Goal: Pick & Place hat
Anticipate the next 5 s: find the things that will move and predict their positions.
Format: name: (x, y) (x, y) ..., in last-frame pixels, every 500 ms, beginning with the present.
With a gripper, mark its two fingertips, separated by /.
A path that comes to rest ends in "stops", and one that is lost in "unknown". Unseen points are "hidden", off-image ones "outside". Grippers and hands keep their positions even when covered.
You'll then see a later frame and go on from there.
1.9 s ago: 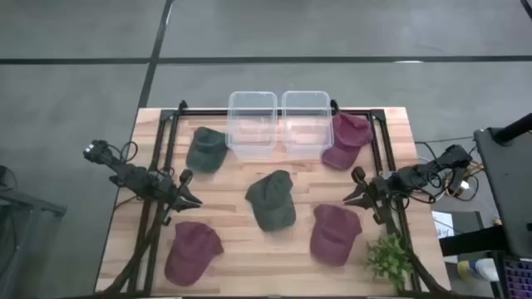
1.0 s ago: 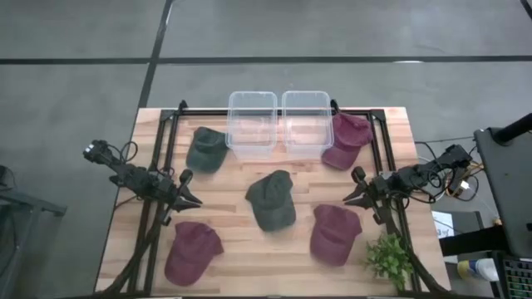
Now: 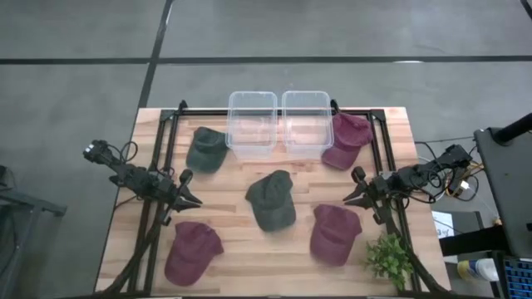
robot's right gripper: (345, 203)/(344, 201) (346, 202)/(345, 200) (350, 199)/(349, 197) (358, 193)/(357, 191) (354, 182)/(352, 180) (351, 187)/(352, 185) (349, 190)/(349, 188) (345, 192)/(348, 184) (343, 192)/(349, 178) (340, 184)/(348, 171) (332, 177)/(342, 164)

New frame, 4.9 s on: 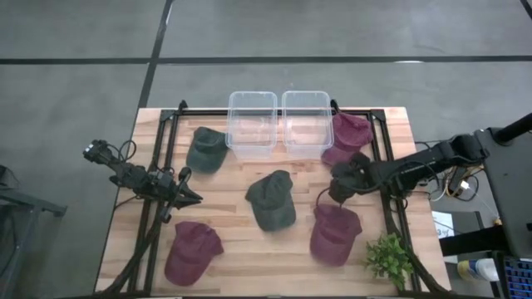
robot's right gripper: (332, 180)/(341, 167) (330, 177)/(339, 164) (332, 177)/(341, 164) (330, 174)/(338, 162) (326, 180)/(334, 166) (328, 179)/(336, 164) (328, 179)/(334, 164) (328, 172)/(334, 158) (336, 166)/(343, 153) (339, 162)/(347, 150) (345, 161)/(351, 154)

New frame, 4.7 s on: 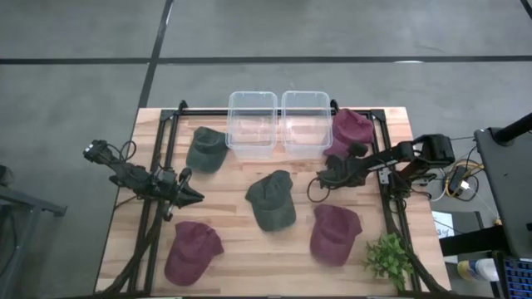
maroon baseball cap: (349, 135) (348, 135) (348, 135) (352, 134) (355, 122) (362, 83) (353, 70) (328, 92) (344, 96) (328, 100) (311, 104)
robot's right gripper: (340, 161)/(349, 149) (347, 161)/(350, 157) (362, 156)/(362, 156) (375, 151)/(375, 150) (372, 144)/(372, 144) (381, 108)/(381, 108) (379, 97)/(379, 97) (363, 116)/(363, 115) (383, 121)/(383, 121) (370, 121)/(370, 121) (338, 115)/(338, 114)

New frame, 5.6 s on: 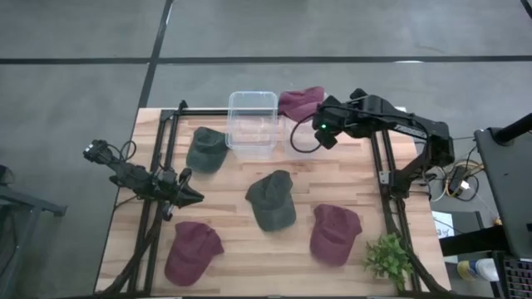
maroon baseball cap: (303, 104) (302, 102) (312, 102) (314, 108) (308, 114) (304, 120) (305, 125) stops
robot's right gripper: (335, 115)/(335, 115) (334, 112)/(334, 112) (344, 114)/(344, 114) (344, 120)/(344, 120) (337, 123)/(337, 123) (334, 124)/(335, 122) (323, 135)/(327, 131) (326, 121)/(328, 119) (332, 175)/(332, 175) (343, 228)/(343, 228) (336, 240)/(336, 240)

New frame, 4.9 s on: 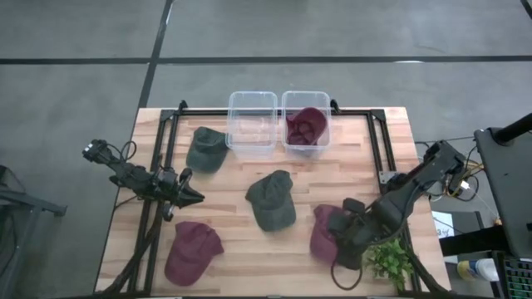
maroon baseball cap: (335, 234) (335, 234) (335, 234) (335, 234) (334, 233) (333, 232) (329, 223) (326, 209) (334, 198) (343, 187) (352, 176)
robot's right gripper: (337, 239)/(337, 239) (333, 250)/(333, 244) (342, 249)/(343, 237) (347, 250)/(346, 237) (352, 242)/(348, 230) (349, 237)/(346, 227) (344, 227)/(344, 227) (340, 208)/(340, 208) (327, 178)/(327, 178) (344, 184)/(344, 184) (365, 182)/(365, 182)

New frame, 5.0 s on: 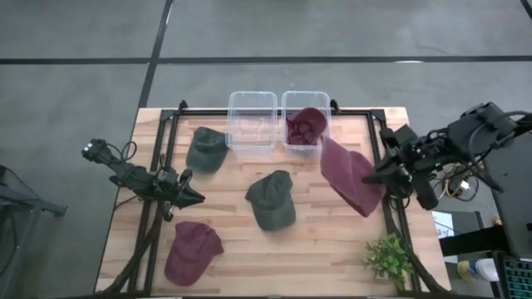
maroon baseball cap: (352, 176) (332, 184) (304, 187) (309, 138) (308, 105) (310, 105) (308, 109) (309, 113) (309, 115) (308, 118) (307, 121)
robot's right gripper: (365, 182)/(365, 182) (345, 193)/(345, 193) (324, 178)/(324, 178) (329, 133)/(329, 133) (323, 100)/(323, 100) (325, 100)/(325, 100) (323, 103)/(323, 103) (321, 107)/(321, 107) (320, 114)/(320, 114) (317, 116)/(317, 116) (317, 118)/(316, 117)

